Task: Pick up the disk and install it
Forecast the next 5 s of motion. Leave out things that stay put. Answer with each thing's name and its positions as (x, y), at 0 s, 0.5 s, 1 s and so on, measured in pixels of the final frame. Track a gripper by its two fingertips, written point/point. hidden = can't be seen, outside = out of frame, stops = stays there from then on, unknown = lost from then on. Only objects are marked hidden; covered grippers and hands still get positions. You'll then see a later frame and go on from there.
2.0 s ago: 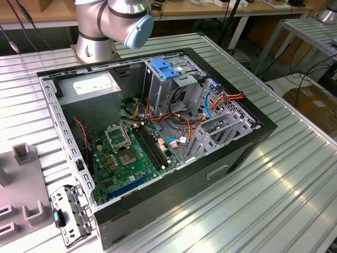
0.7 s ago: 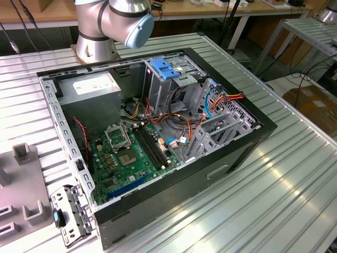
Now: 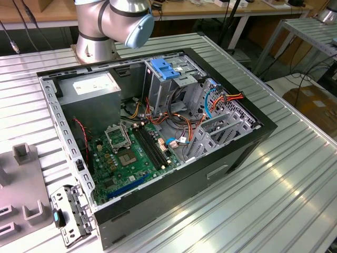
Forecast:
hard drive in blue caddy: hidden (1, 74) (2, 70) (4, 64) (6, 59) (7, 53) (9, 47) (11, 43) (13, 41) (15, 39) (18, 38)

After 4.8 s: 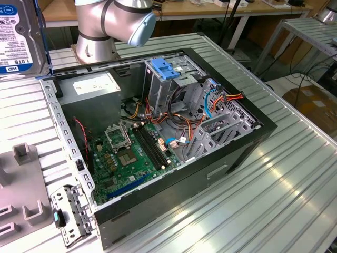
hard drive in blue caddy: (16, 38) (20, 37) (25, 36) (29, 36) (35, 36) (40, 35) (45, 35) (51, 34) (57, 33) (63, 33) (67, 32)
gripper: outside outside outside outside outside (1, 6)/(3, 16) (11, 6)/(13, 15) (17, 6)/(20, 15) (26, 6)/(29, 15) (34, 5)/(37, 15) (39, 5)/(43, 14)

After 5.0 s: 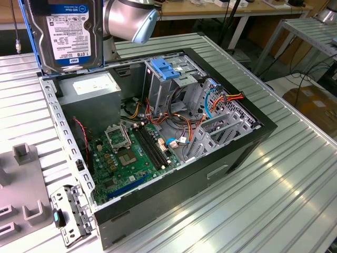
hard drive in blue caddy: (67, 32) (74, 32) (80, 31) (86, 31) (92, 30) (97, 30) (97, 30) (98, 30) (98, 31) (100, 32) (101, 33)
gripper: (39, 5)/(43, 14) (47, 5)/(50, 14) (52, 5)/(56, 14) (60, 5)/(64, 14) (69, 5)/(73, 14) (74, 5)/(79, 14) (74, 5)/(79, 14) (75, 5)/(79, 14) (75, 7)/(80, 15) (77, 8)/(81, 17) (77, 9)/(82, 17)

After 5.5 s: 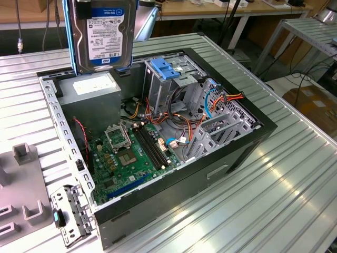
hard drive in blue caddy: (103, 33) (106, 33) (109, 34) (112, 34) (116, 35) (118, 36) (120, 37) (122, 39) (125, 40) (128, 40) (133, 40)
gripper: (79, 9)/(84, 17) (84, 9)/(89, 17) (90, 8)/(95, 17) (93, 9)/(99, 18) (95, 11)/(100, 19) (96, 13)/(102, 21) (98, 14)/(104, 23) (100, 17)/(106, 26) (101, 18)/(108, 27) (105, 18)/(111, 27) (113, 18)/(119, 27)

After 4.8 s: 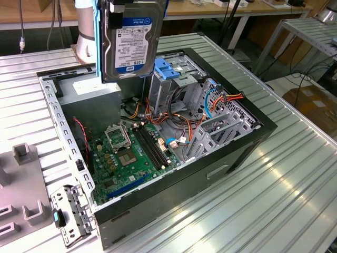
hard drive in blue caddy: (130, 40) (139, 39) (143, 39) (145, 40) (145, 40) (146, 41) (147, 41) (148, 42) stops
gripper: (110, 18)/(116, 27) (118, 18)/(124, 26) (124, 18)/(130, 26) (125, 18)/(132, 27) (126, 19)/(133, 28) (126, 19)/(133, 28) (127, 20)/(134, 29) (128, 21)/(135, 30) stops

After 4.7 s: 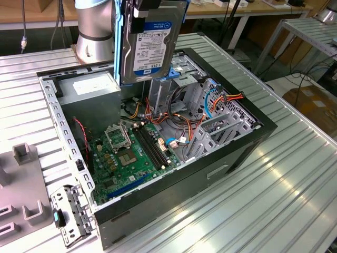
hard drive in blue caddy: (149, 43) (150, 44) (151, 45) (153, 48) (155, 50) (157, 53) (162, 53) (166, 53) (170, 53) (171, 53) (173, 55)
gripper: (129, 22)/(136, 32) (129, 23)/(136, 32) (131, 25)/(139, 34) (134, 28)/(141, 37) (136, 30)/(143, 40) (138, 32)/(146, 42) (143, 33)/(151, 44) (152, 33)/(160, 43) (152, 33)/(161, 42) stops

